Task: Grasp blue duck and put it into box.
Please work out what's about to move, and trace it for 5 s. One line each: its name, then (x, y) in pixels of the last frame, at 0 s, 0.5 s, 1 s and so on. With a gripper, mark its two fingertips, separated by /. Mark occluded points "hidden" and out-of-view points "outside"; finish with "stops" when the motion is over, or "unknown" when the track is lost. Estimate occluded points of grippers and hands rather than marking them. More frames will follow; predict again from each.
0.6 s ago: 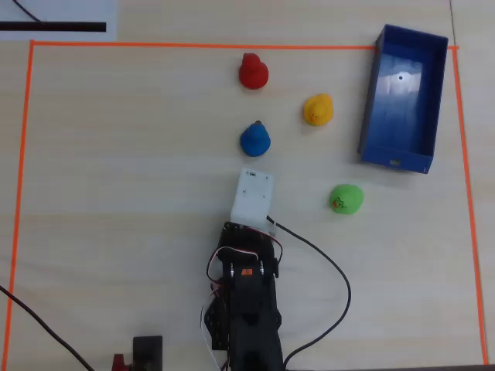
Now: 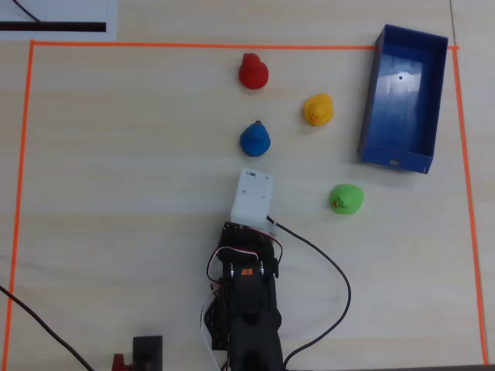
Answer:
blue duck: (255, 139) (255, 139) (255, 139) (255, 139) (259, 136) (277, 129) (382, 81) (417, 79) (415, 83) stops
black robot gripper: (246, 212)/(254, 213) (244, 179)/(260, 182) (242, 147)/(266, 151) (239, 123)/(271, 128) (243, 126)/(273, 131) (271, 116)/(291, 124) (377, 69)/(396, 82) (406, 63)/(431, 83) (335, 97)/(360, 110) (230, 147)/(247, 148) (235, 208)/(243, 208)

